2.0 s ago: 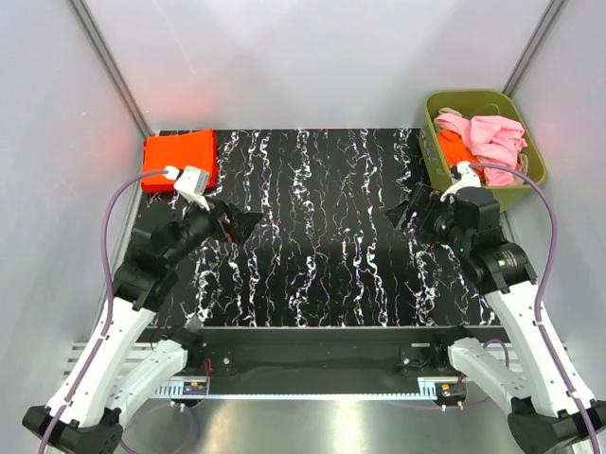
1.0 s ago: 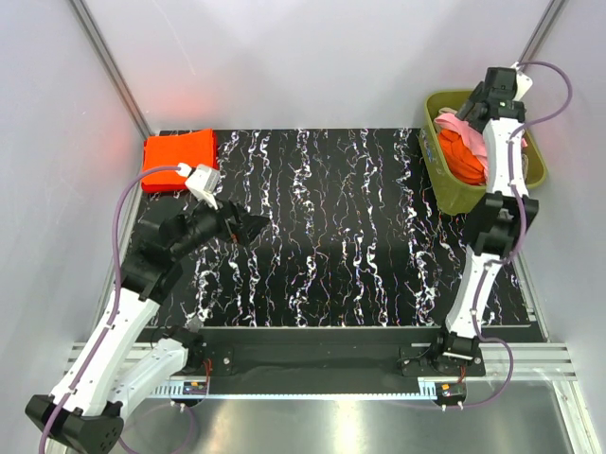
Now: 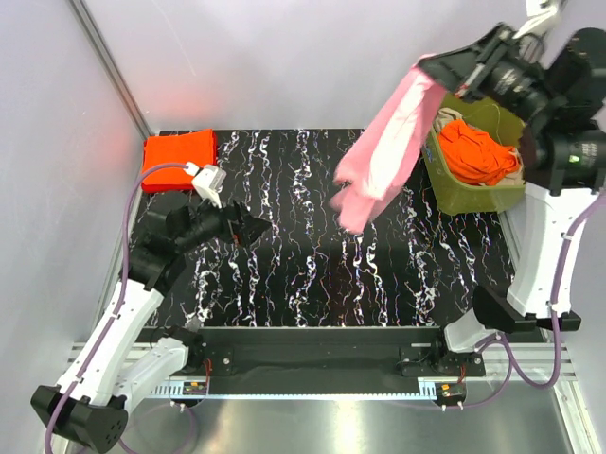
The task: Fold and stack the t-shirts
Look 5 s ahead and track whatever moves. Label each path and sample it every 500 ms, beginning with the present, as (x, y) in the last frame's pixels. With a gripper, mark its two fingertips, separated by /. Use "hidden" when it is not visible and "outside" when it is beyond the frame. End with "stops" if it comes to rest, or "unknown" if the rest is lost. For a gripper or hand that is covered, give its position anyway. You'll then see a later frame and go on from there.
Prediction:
pink t-shirt: (386, 151) (346, 212) (320, 260) (318, 261) (316, 263) (314, 264) (304, 262) (293, 269) (296, 263) stops
robot's left gripper: (246, 212)/(270, 222) (242, 233)/(266, 235) (268, 268)/(291, 271) (300, 264)/(320, 272) (302, 272)/(304, 273) (294, 261)/(294, 261) (237, 251)/(237, 251) (233, 241)/(247, 238) (298, 253)/(307, 250) (304, 242)/(312, 237) (299, 243)/(309, 237)
robot's right gripper: (420, 62)/(420, 62) (361, 169)/(372, 179) (357, 222)/(371, 229) (368, 251)/(381, 259) (369, 248)/(374, 251) (367, 222)/(367, 222) (288, 192)/(288, 192) (288, 211)/(298, 214) (351, 226)/(360, 230) (354, 230)/(362, 234) (353, 230)/(362, 234)

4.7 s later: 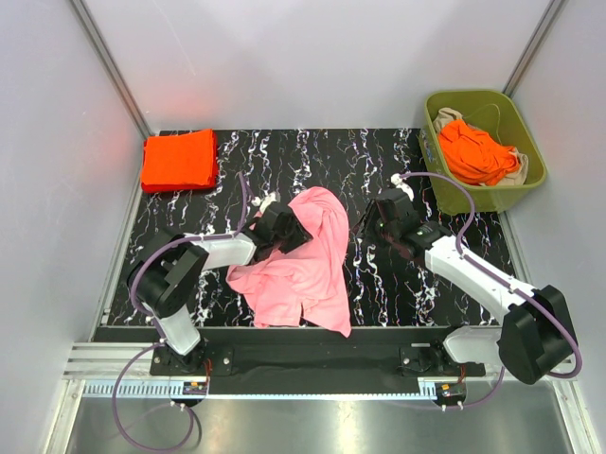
pink t-shirt: (296, 262) (296, 262) (296, 262) (296, 262) (296, 262) (296, 262) (296, 262) (296, 262) (296, 262) (291, 258) (283, 253)
robot's left gripper: (303, 242)/(311, 237) (298, 243)/(309, 237) (296, 243)/(307, 237) (295, 242)/(304, 237) (297, 241)/(304, 237) (299, 238)/(305, 235) (303, 235)/(309, 231) (306, 234)/(311, 231) (310, 235)/(310, 235) (232, 154)/(232, 154) (219, 170)/(219, 170)
robot's right gripper: (354, 230)/(363, 234) (353, 230)/(362, 234) (353, 231)/(362, 234) (352, 232)/(361, 235) (351, 233)/(361, 236) (350, 233)/(359, 237) (350, 233)/(359, 236) (350, 233)/(359, 236) (349, 234)/(358, 237) (344, 245)/(353, 248) (334, 244)/(343, 246)

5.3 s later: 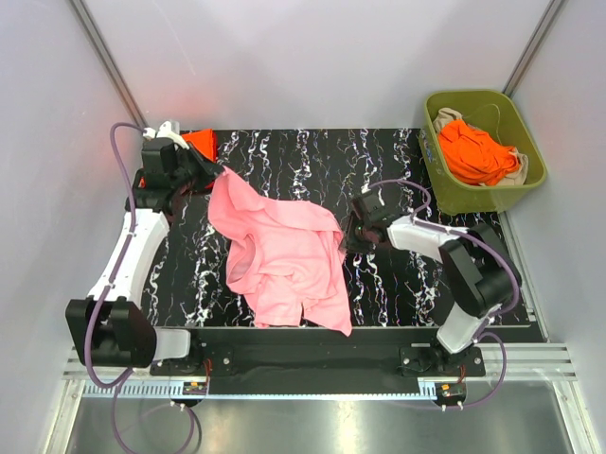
pink t-shirt: (283, 253) (284, 252) (285, 252) (293, 244) (306, 242) (320, 239) (326, 238) (321, 235) stops
robot's left gripper: (222, 167)/(222, 167) (223, 160)/(223, 160) (226, 164)/(226, 164) (200, 84)/(200, 84) (211, 183)/(211, 183) (209, 232)/(209, 232) (206, 232)/(206, 232) (200, 233)/(200, 233) (192, 231)/(192, 231) (197, 228)/(197, 228) (198, 228)/(198, 228)
robot's right gripper: (341, 247)/(348, 249) (346, 248)/(352, 251) (341, 250)/(341, 250) (403, 129)/(403, 129) (397, 209)/(397, 209) (381, 268)/(391, 275) (393, 284)/(399, 294) (382, 254)/(387, 260) (378, 226)/(385, 232) (392, 269)/(398, 275) (392, 283)/(397, 291)

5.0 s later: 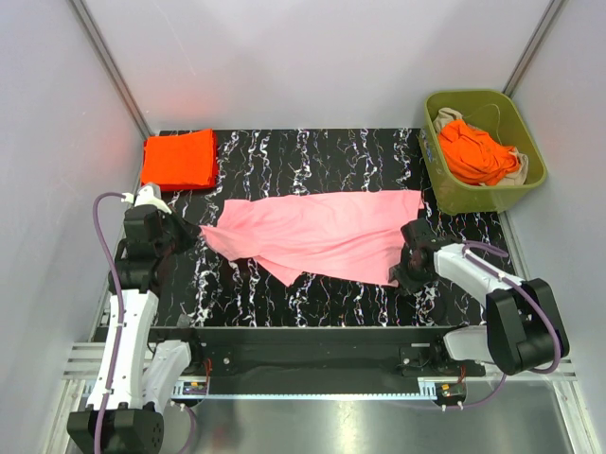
pink t-shirt: (319, 234) (319, 234) (301, 212) (283, 212) (294, 258) (296, 246) (284, 182) (282, 227) (288, 251) (295, 254) (303, 256)
robot's left gripper: (198, 228)/(198, 228) (199, 227)/(199, 227) (193, 193)/(193, 193) (95, 120)/(95, 120) (102, 151)/(102, 151) (159, 89)/(159, 89) (125, 102)/(125, 102) (62, 157)/(62, 157) (155, 113)/(155, 113) (210, 159)/(210, 159) (212, 158)/(212, 158)
robot's right gripper: (391, 282)/(396, 291) (389, 281)/(391, 283) (401, 229)/(401, 229) (492, 142)/(492, 142) (489, 170)/(489, 170) (419, 119)/(419, 119) (443, 125)/(443, 125) (509, 171)/(509, 171) (425, 160)/(425, 160) (400, 185)/(400, 185) (401, 176)/(401, 176)

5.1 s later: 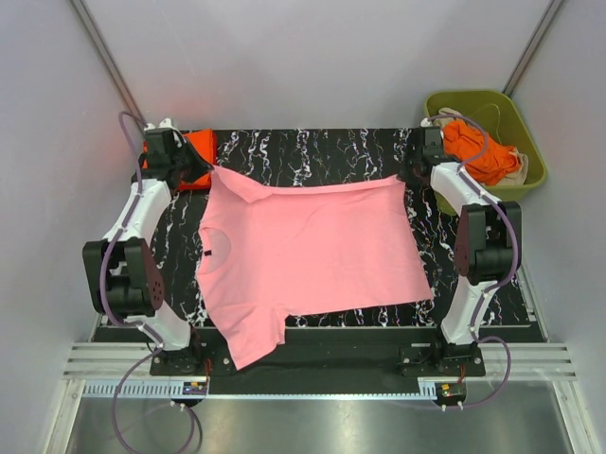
robot's left gripper: (212, 167)/(212, 167) (209, 199)/(209, 199) (209, 233)/(209, 233) (213, 244)/(213, 244) (212, 249)/(212, 249) (203, 241)/(203, 241) (210, 253)/(210, 253) (209, 252)/(209, 252) (209, 249)/(209, 249) (208, 248)/(208, 248) (202, 233)/(202, 233)
robot's right gripper: (402, 179)/(402, 179) (403, 199)/(403, 199) (406, 210)/(406, 210) (407, 215)/(407, 215) (408, 217)/(408, 217) (412, 218)/(412, 218) (410, 220)/(414, 221) (412, 216)/(416, 217) (411, 220)/(416, 222) stops

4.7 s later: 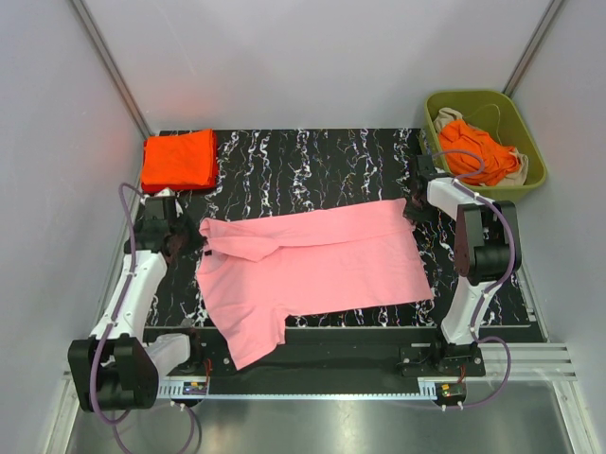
robot's left gripper: (205, 241)/(205, 241) (203, 235)/(203, 235) (203, 235)/(203, 235) (206, 235)/(206, 235) (204, 231)/(204, 231) (197, 224)/(197, 224) (208, 247)/(208, 247) (218, 253)/(218, 253) (226, 260)/(226, 260) (231, 261)/(231, 261) (245, 270)/(245, 270)
robot's right gripper: (415, 223)/(415, 223) (413, 221)/(413, 221) (411, 224)/(414, 225) (411, 225)/(413, 225) (413, 224)/(413, 224) (411, 222)/(411, 222) (409, 222)/(411, 223) (399, 204)/(406, 208) (331, 224)/(340, 227) (291, 252)/(301, 256) (288, 247)/(297, 251)

